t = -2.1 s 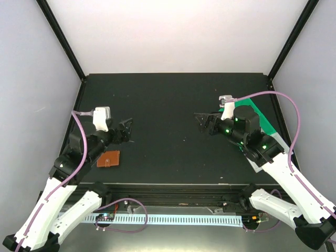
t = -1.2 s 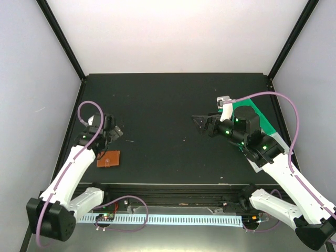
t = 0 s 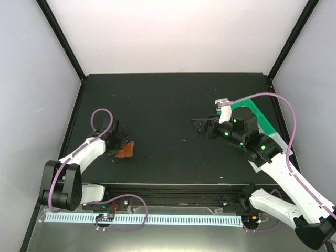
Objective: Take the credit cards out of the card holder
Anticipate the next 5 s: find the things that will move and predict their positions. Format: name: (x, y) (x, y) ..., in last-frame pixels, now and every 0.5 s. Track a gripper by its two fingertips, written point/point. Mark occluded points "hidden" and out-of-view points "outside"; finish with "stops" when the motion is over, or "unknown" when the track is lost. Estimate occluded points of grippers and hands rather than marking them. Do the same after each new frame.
brown leather card holder: (123, 150) (146, 151) (150, 152) (151, 152) (157, 152) (162, 153) (163, 153) (167, 153) (168, 152) (169, 153) (170, 156)
left gripper: (128, 141)/(116, 154) (154, 140)/(140, 150) (154, 142)/(144, 148) (149, 145)/(144, 150) (156, 149)/(153, 152) (161, 151)/(160, 154) (159, 153)/(158, 156) (163, 156)/(162, 158) stops
right gripper: (191, 119)/(192, 123) (192, 122)/(193, 125) (192, 123)/(193, 126) (193, 125)/(194, 128) (193, 131)/(194, 134) (194, 136)/(195, 140) (192, 139)/(193, 142) (187, 145)/(187, 148) (183, 149)/(184, 151) (181, 152)/(182, 155) (174, 155)/(174, 158)

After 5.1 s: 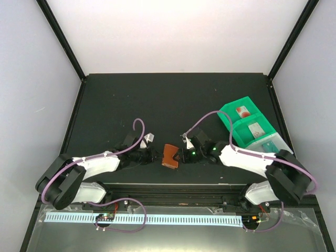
brown leather card holder: (171, 156) (170, 156) (169, 156) (170, 157) (169, 159) (166, 161) (171, 160) (175, 160) (177, 160) (181, 161) (184, 161)
left gripper: (162, 154)/(162, 157) (162, 155)/(162, 157) (162, 155)/(161, 158) (161, 155)/(161, 157) (159, 153)/(159, 156) (156, 153)/(156, 155) (156, 156)/(156, 158) (159, 156)/(159, 159) (164, 156)/(164, 158) (171, 156)/(171, 158) (174, 155)/(174, 157)
right gripper: (173, 156)/(173, 159) (170, 155)/(171, 157) (173, 154)/(173, 156) (177, 153)/(177, 156) (177, 152)/(177, 155) (171, 148)/(172, 151) (184, 154)/(185, 156) (193, 157)/(193, 159) (193, 156)/(193, 159) (196, 156)/(196, 159) (198, 157)/(198, 159)

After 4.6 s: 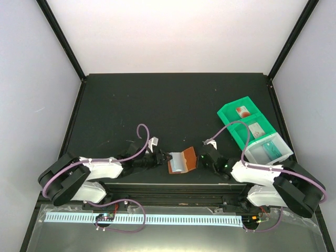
brown leather card holder: (182, 161) (184, 161) (186, 161) (187, 161) (188, 161) (188, 160) (185, 161) (180, 163) (173, 162) (169, 162) (169, 162)
left gripper: (172, 156)/(172, 158) (175, 154)/(175, 156) (175, 154)/(175, 156) (176, 154)/(176, 156) (177, 154)/(177, 156) (178, 155)/(178, 157) (177, 156)/(177, 158) (172, 158)/(172, 161) (164, 159)/(164, 161) (160, 159)/(160, 162) (159, 160)/(159, 162)
right gripper: (196, 156)/(196, 159) (198, 157)/(198, 160) (195, 154)/(195, 156) (190, 153)/(190, 156) (188, 157)/(188, 160) (187, 159)/(187, 162) (185, 160)/(185, 163) (178, 161)/(178, 164) (167, 161)/(168, 164) (159, 162)/(160, 164) (160, 164)/(160, 166)

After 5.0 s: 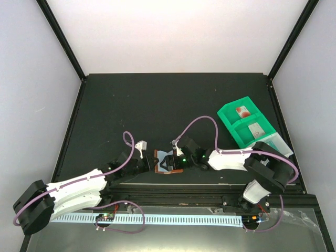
right gripper: (160, 164)/(160, 166) (166, 161)/(166, 164) (170, 158)/(170, 161) (163, 162)/(163, 164) (162, 164)/(162, 166) (163, 164)/(163, 166) (169, 163)/(169, 165) (171, 160)/(172, 162) (165, 163)/(165, 165) stops

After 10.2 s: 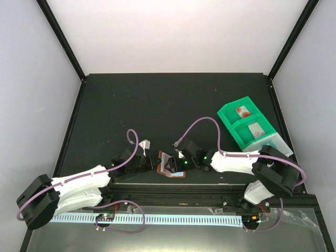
right gripper: (164, 166)/(164, 168) (162, 165)/(162, 167) (162, 166)/(162, 168) (162, 165)/(163, 168) (161, 166)/(162, 169) (160, 167)/(161, 169) (160, 166)/(160, 169) (161, 166)/(161, 168) (166, 165)/(167, 167) (175, 163)/(176, 165) (176, 161)/(176, 163)

